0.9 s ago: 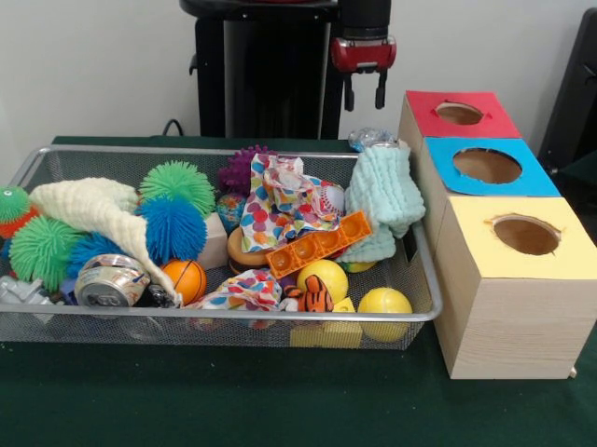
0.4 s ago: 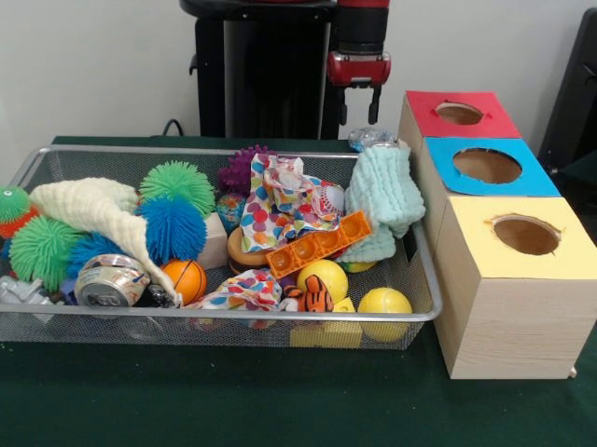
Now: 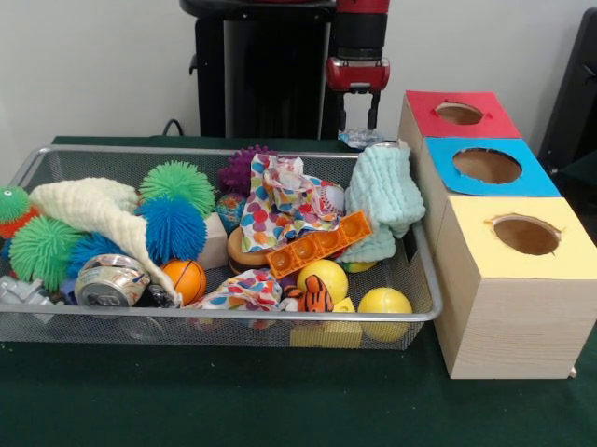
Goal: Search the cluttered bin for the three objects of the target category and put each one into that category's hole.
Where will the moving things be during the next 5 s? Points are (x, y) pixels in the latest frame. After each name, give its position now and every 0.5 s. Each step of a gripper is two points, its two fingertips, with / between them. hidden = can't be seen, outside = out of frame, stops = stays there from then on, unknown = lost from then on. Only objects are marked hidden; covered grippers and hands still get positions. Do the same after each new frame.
crushed clear plastic bottle: (362, 140) (362, 140) (362, 140) (362, 140) (363, 146) (362, 162) (362, 162) (362, 162) (362, 162) (359, 151) (348, 99)
gripper: (365, 129)/(343, 129) (365, 130)/(343, 130) (365, 130)/(343, 130) (366, 130)/(344, 131) (371, 132)/(349, 133) (373, 153)/(350, 152) (373, 153)/(350, 152) (372, 152)/(352, 152) (372, 152)/(353, 152) (373, 149)/(354, 148) (355, 74)/(335, 72)

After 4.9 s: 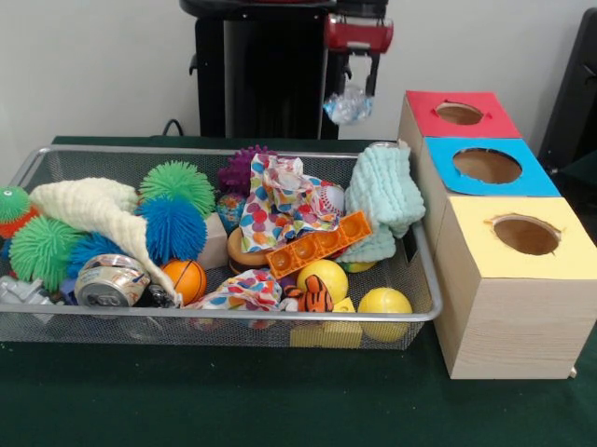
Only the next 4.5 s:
crushed clear plastic bottle: (348, 105) (347, 73) (356, 52) (373, 52) (379, 54) hidden hidden hidden hidden hidden
gripper: (361, 95)/(341, 93) (356, 48)/(336, 47) (372, 40)/(353, 39) (390, 40)/(372, 39) (391, 45)/(378, 45) (401, 62)/(401, 62) (418, 56)/(418, 56) (396, 27)/(396, 27) (378, 13)/(378, 13) (329, 36)/(329, 36)

